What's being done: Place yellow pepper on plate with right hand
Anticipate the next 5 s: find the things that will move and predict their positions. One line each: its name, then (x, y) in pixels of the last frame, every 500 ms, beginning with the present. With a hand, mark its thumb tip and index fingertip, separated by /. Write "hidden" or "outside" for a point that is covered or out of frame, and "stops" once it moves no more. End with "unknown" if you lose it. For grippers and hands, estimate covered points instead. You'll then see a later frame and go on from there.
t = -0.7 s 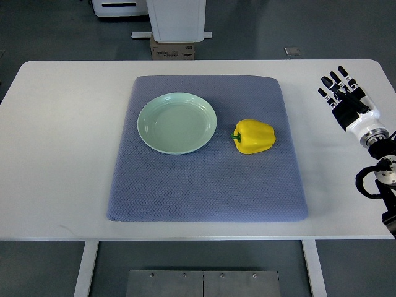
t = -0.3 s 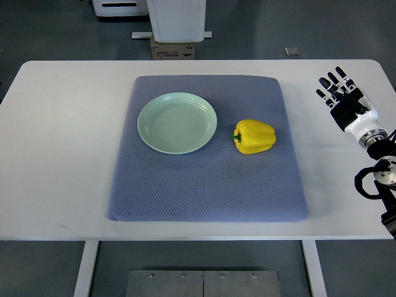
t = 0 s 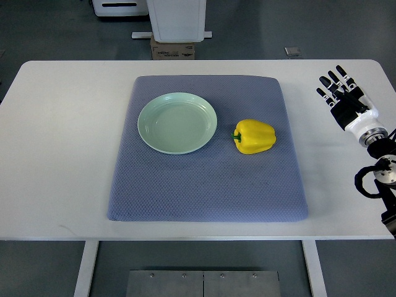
black and white robot hand: (321, 78)/(338, 66) (327, 71)/(344, 60) (333, 67)/(349, 57) (328, 73)/(345, 61) (312, 77)/(329, 58) (291, 84)/(304, 52) (269, 99)/(274, 52) (259, 126)/(249, 74) (256, 143)/(237, 93) (251, 150)/(230, 105) (252, 150)/(233, 116)

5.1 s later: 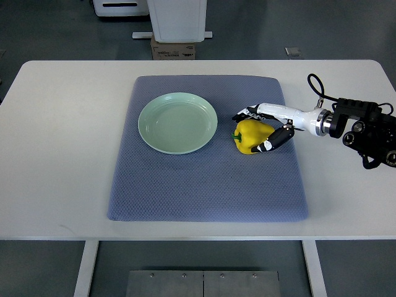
yellow bell pepper: (254, 136) (253, 124) (235, 114) (206, 108) (180, 121) (185, 120) (190, 119) (191, 122) (191, 127) stops
black and white robot hand: (252, 150)/(233, 118) (249, 136)/(234, 107) (230, 125)/(216, 97) (200, 119)/(187, 92) (173, 131)/(160, 105) (174, 128)/(168, 103) (178, 127)/(174, 101) (181, 130)/(176, 99) (181, 130)/(176, 88) (200, 109)/(204, 64) (247, 86)/(263, 51)

